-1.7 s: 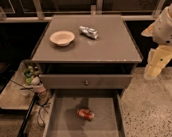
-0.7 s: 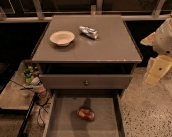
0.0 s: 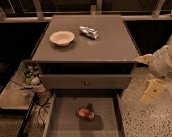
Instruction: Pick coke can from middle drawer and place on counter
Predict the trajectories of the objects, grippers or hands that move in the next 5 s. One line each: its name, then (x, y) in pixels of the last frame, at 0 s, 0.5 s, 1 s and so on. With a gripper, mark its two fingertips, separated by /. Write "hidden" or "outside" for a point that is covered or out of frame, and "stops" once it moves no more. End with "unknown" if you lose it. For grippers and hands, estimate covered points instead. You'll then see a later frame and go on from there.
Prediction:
robot gripper: (135, 59)/(140, 103) (129, 68)/(132, 112) (125, 71)/(128, 113) (121, 73)/(122, 114) (113, 79)/(112, 117) (112, 83)/(109, 119) (110, 88)/(107, 121) (109, 92)/(106, 123) (107, 94)/(105, 125) (103, 96)/(101, 125) (99, 98)/(97, 126)

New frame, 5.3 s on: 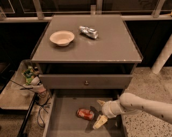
red coke can: (86, 114) (86, 114) (86, 114) (86, 114) (86, 114) (86, 114) (86, 114) (86, 114) (85, 114) (86, 114) (90, 111)
robot gripper: (97, 101)/(94, 128) (94, 102)/(89, 129) (91, 101)/(85, 127) (89, 101)/(82, 127) (88, 101)/(82, 127) (88, 101)/(83, 128) (88, 102)/(84, 128) (86, 105)/(83, 123) (85, 108)/(83, 119) (85, 108)/(83, 118) (89, 105)/(87, 115)

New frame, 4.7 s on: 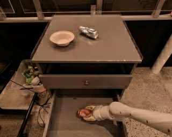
red coke can: (86, 113) (91, 109) (96, 106) (99, 101) (103, 94) (108, 88) (108, 86) (109, 85) (112, 81) (116, 74) (119, 61)
robot gripper: (85, 108)/(83, 118) (90, 103)/(89, 114) (94, 100)/(93, 110) (98, 95)/(97, 106) (102, 87)/(101, 99) (106, 81)/(105, 94) (107, 79)/(106, 92) (106, 78)/(106, 91) (110, 74)/(109, 88) (114, 66)/(113, 81) (117, 53)/(116, 68)

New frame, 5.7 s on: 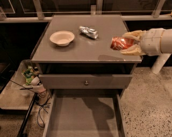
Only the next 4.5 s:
red coke can: (123, 44) (123, 39) (123, 34) (117, 34) (112, 34) (108, 37) (107, 40) (107, 40) (108, 41) (108, 41)
robot gripper: (122, 36)/(120, 52) (122, 31)/(119, 45) (122, 26)/(119, 38) (117, 26)/(114, 37) (112, 26)/(109, 36) (108, 29)/(105, 39) (106, 32)/(103, 42) (106, 33)/(104, 43) (107, 33)/(104, 44) (107, 34)/(105, 44)

